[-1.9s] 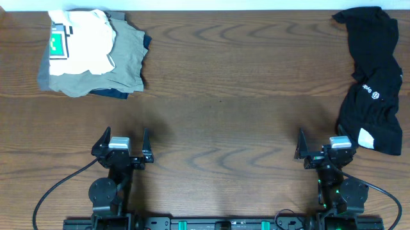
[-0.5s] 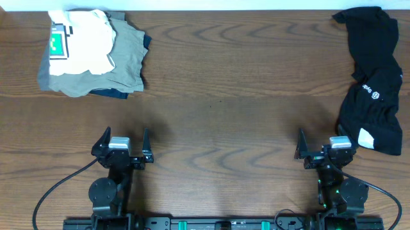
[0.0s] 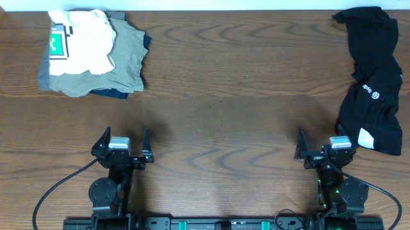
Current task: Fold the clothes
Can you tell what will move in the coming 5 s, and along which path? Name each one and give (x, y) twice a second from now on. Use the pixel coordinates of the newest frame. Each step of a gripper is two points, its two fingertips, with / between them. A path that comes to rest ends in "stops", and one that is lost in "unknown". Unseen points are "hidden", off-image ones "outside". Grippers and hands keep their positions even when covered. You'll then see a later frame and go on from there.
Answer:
black polo shirt: (372, 82) (372, 82) (372, 82) (372, 82) (372, 82) (372, 82) (372, 82) (371, 82) (353, 78) (303, 65) (259, 62)
robot's left gripper: (112, 127)/(147, 129) (112, 127)/(147, 129) (120, 130)/(152, 133) (115, 106)/(149, 107) (124, 91)/(155, 91) (127, 90)/(158, 90) (144, 94)/(173, 95) (146, 92)/(173, 94) (144, 82)/(168, 84) (129, 76)/(156, 78) (121, 77)/(148, 77)
robot's right gripper: (301, 128)/(337, 126) (302, 128)/(338, 126) (304, 124)/(341, 122) (307, 78)/(344, 76) (300, 68)/(333, 67) (336, 93)/(362, 103) (339, 111)/(358, 119) (344, 122)/(344, 122) (304, 97)/(304, 97) (238, 70)/(238, 70) (217, 49)/(217, 49)

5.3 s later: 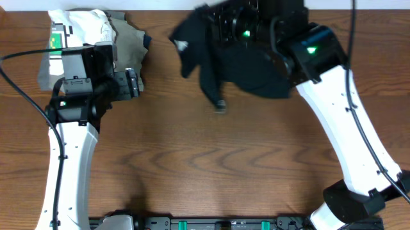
black polo shirt: (233, 60) (216, 76) (257, 103) (257, 103) (257, 103) (257, 103) (258, 103) (259, 102) (278, 102) stops
robot's left gripper: (109, 78)/(136, 76) (106, 80)/(133, 78) (109, 80)/(135, 78) (116, 81)/(142, 79) (118, 82)/(143, 80) (118, 83)/(143, 81) (118, 83)/(143, 80) (118, 83)/(143, 81) (118, 82)/(143, 80) (137, 76)/(161, 78) (142, 77)/(166, 80)
robot's right gripper: (199, 10)/(199, 10) outside (324, 47)/(344, 49) (302, 49)/(319, 48) (272, 82)/(287, 81) (276, 80)/(295, 83) (280, 79)/(282, 79) (319, 73)/(319, 73) (352, 78)/(381, 90) (294, 67)/(319, 64) (271, 84)/(288, 75)

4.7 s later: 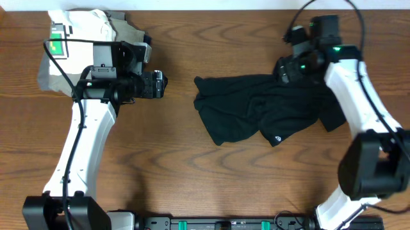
black polo shirt: (278, 102) (278, 102) (278, 100) (277, 90) (280, 91) (280, 91) (280, 91) (278, 89) (267, 83) (254, 84) (246, 89)
robot's left gripper: (143, 77)/(166, 80) (142, 77)/(166, 80) (142, 77)/(166, 80) (142, 77)/(166, 80) (156, 81)/(178, 85) (192, 98)/(213, 108) (192, 93)/(210, 108) (197, 97)/(197, 98) (178, 51)/(178, 51) (169, 89)/(169, 89) (170, 134)/(175, 135)
robot's right gripper: (277, 70)/(296, 62) (274, 86)/(285, 80) (294, 48)/(294, 48) (313, 6)/(313, 6) (319, 37)/(349, 39) (300, 46)/(327, 48) (297, 48)/(324, 50) (297, 49)/(324, 51) (295, 53)/(321, 55) (292, 59)/(318, 62) (292, 59)/(317, 62)

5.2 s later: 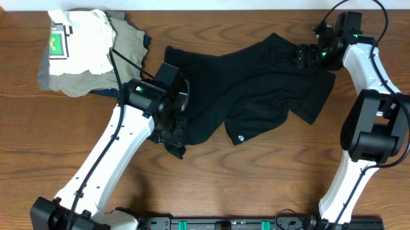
robot's left gripper: (166, 134)/(181, 139) (153, 75)/(179, 78) (155, 70)/(176, 73) (165, 77)/(177, 78) (167, 77)/(175, 78) (168, 83)/(169, 83) (186, 89)/(187, 89) (202, 94)/(218, 103) (153, 75)/(175, 75) (160, 67)/(176, 65) (164, 65)/(175, 64)
robot's right gripper: (292, 59)/(317, 62) (290, 61)/(315, 63) (282, 64)/(306, 64) stops

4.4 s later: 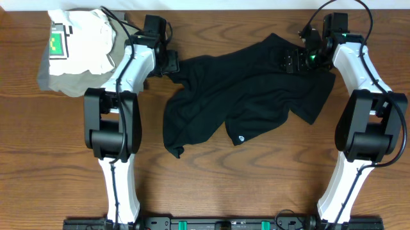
black polo shirt: (247, 91) (247, 91) (247, 91) (242, 89) (237, 89) (237, 89) (238, 86) (243, 70) (256, 68) (249, 106) (258, 101)
robot's left gripper: (159, 68)/(175, 66) (163, 66)/(176, 64) (169, 67)/(169, 67) (158, 40)/(159, 40) (165, 35)/(166, 35) (168, 37)/(169, 37) (160, 32)/(161, 32) (139, 23)/(140, 23) (103, 27)/(104, 27) (69, 65)/(70, 65) (129, 35)/(130, 35)
robot's right gripper: (281, 65)/(305, 66) (281, 65)/(305, 66) (286, 50)/(311, 48) (296, 41)/(324, 41) (295, 36)/(318, 38) (279, 41)/(294, 43) (290, 42)/(290, 42) (366, 1)/(366, 1) outside outside outside

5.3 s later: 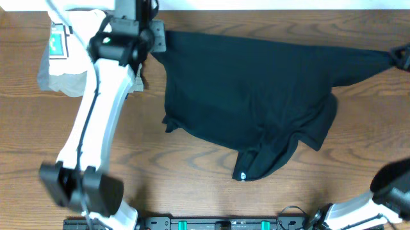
black polo shirt: (259, 95) (253, 95) (249, 96) (249, 96) (249, 96) (249, 96) (249, 96) (252, 95) stops
robot's left gripper: (150, 29)/(151, 29) (163, 27)/(164, 27) (149, 17)/(177, 16) (133, 53)/(164, 53) (124, 81)/(158, 79) (126, 74)/(159, 72) (126, 74)/(159, 71) (126, 74)/(159, 71) (123, 98)/(157, 96) (137, 125)/(168, 121) (157, 134)/(183, 132)
robot's right gripper: (392, 49)/(392, 49) (348, 37)/(348, 37) (313, 26)/(338, 31) (326, 36)/(355, 46) (304, 92)/(331, 103) (293, 115)/(317, 124) (304, 107)/(330, 116) (341, 92)/(366, 105) (337, 88)/(366, 103) (294, 111)/(323, 119) (262, 145)/(289, 147)

